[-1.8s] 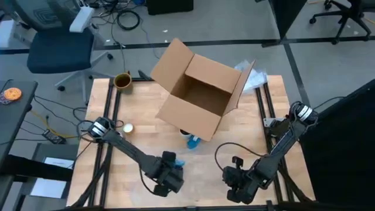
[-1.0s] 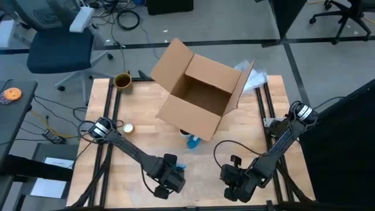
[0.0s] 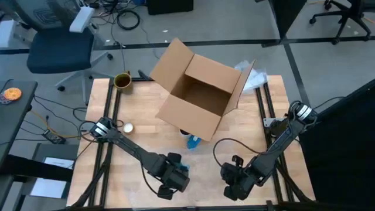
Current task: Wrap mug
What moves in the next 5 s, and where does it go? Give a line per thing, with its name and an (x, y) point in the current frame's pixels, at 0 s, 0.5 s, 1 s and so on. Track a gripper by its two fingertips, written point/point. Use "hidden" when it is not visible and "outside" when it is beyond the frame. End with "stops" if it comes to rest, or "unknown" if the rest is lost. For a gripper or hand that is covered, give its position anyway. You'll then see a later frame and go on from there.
left gripper: (166, 173)/(177, 176) (157, 175)/(168, 178) (149, 178)/(160, 181) (145, 182)/(157, 183) (143, 184)/(156, 185) (144, 179)/(157, 180) (152, 170)/(163, 173) (168, 159)/(174, 166) (184, 149)/(186, 159) (191, 153)/(192, 165) (194, 157)/(192, 170)
right gripper: (226, 180)/(227, 170) (226, 170)/(225, 161) (227, 160)/(224, 152) (234, 156)/(235, 147) (233, 153)/(236, 147) (226, 155)/(228, 151) (217, 157)/(219, 154) (209, 158)/(210, 156) (200, 160)/(201, 158) (191, 169)/(195, 165) (190, 172)/(195, 165)

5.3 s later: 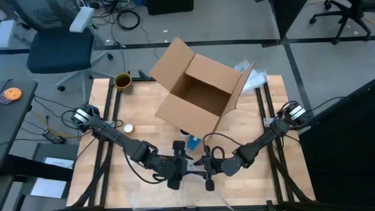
clear bubble wrap sheet: (174, 178) (173, 178) (172, 177) (168, 177) (167, 175) (168, 174) (165, 174) (164, 174) (165, 174) (168, 174) (171, 175)
left gripper: (194, 159)/(192, 172) (188, 165)/(188, 172) (183, 168)/(183, 170) (178, 157)/(178, 159) (182, 145)/(182, 147) (183, 140)/(183, 142) (182, 139)/(183, 141) (182, 138)/(183, 140) (184, 136)/(184, 138) (185, 137)/(186, 139) (186, 139)/(186, 141)
right gripper: (190, 172)/(193, 164) (191, 175)/(193, 167) (197, 182)/(196, 173) (211, 202)/(209, 192) (209, 207)/(207, 196) (211, 199)/(214, 189) (209, 195)/(210, 185) (208, 193)/(209, 184) (208, 188)/(209, 179) (212, 183)/(213, 175) (220, 177)/(222, 170)

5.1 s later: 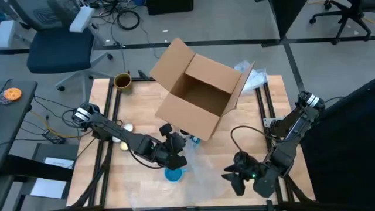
clear bubble wrap sheet: (172, 175) (168, 175) (169, 175) (170, 176) (170, 177) (168, 178) (164, 178) (161, 178) stops
left gripper: (186, 139)/(186, 141) (185, 139)/(186, 141) (185, 140)/(185, 142) (183, 144)/(184, 145) (179, 153)/(180, 155) (176, 164)/(176, 165) (173, 173)/(173, 175) (174, 179)/(174, 181) (173, 178)/(173, 182) (171, 179)/(171, 185) (165, 184)/(164, 193)
right gripper: (221, 176)/(224, 169) (216, 185)/(217, 179) (215, 180)/(219, 175) (212, 187)/(214, 184) (210, 187)/(211, 185) (203, 181)/(203, 179) (193, 173)/(194, 171) (186, 169)/(186, 167) (178, 169)/(178, 167) (172, 169)/(172, 168) (172, 170)/(173, 168)

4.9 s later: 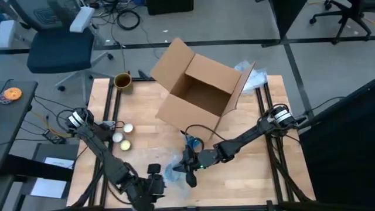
blue mug: (174, 172) (174, 172) (182, 171) (190, 171) (194, 169) (194, 169) (194, 169) hidden hidden hidden (195, 169)
clear bubble wrap sheet: (159, 178) (159, 178) (166, 178) (174, 178) (178, 178) stops
left gripper: (166, 187)/(164, 196) (161, 173)/(162, 181) (172, 171)/(172, 180) (182, 170)/(183, 178) (186, 166)/(188, 173) (187, 164)/(189, 171) (187, 164)/(188, 171) (187, 164)/(188, 173) (190, 165)/(190, 173) (192, 164)/(191, 173) (193, 164)/(193, 173)
right gripper: (172, 169)/(173, 168) (173, 170)/(173, 168) (179, 172)/(180, 169) (187, 171)/(188, 169) (191, 169)/(192, 167) (193, 169)/(193, 167) (193, 169)/(193, 167) (192, 170)/(192, 167) (192, 170)/(193, 168) (194, 170)/(194, 167) (195, 167)/(195, 164)

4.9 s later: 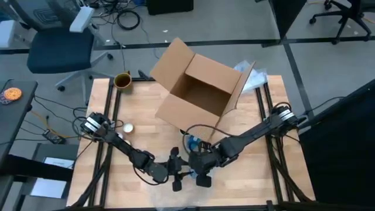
left gripper: (193, 164)/(193, 172) (192, 165)/(192, 174) (192, 165)/(192, 174) (192, 165)/(192, 174) (192, 165)/(192, 174) (193, 166)/(192, 176) (193, 166)/(192, 175) (192, 166)/(192, 175) (189, 167)/(188, 176) (186, 169)/(185, 177) (163, 177)/(163, 185)

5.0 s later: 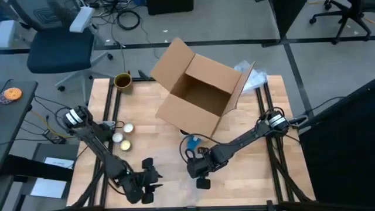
clear bubble wrap sheet: (179, 178) (179, 178) (179, 178) (179, 178) (180, 177) (185, 171) (190, 166) (191, 162) (188, 161) stops
left gripper: (163, 177)/(163, 185) (155, 190)/(154, 198) (156, 192)/(149, 200) (156, 196)/(149, 202) (160, 196)/(158, 199) (173, 179)/(172, 181) (187, 161)/(187, 163) (189, 152)/(189, 156) (181, 152)/(182, 159) (166, 157)/(168, 166) (163, 161)/(165, 171)

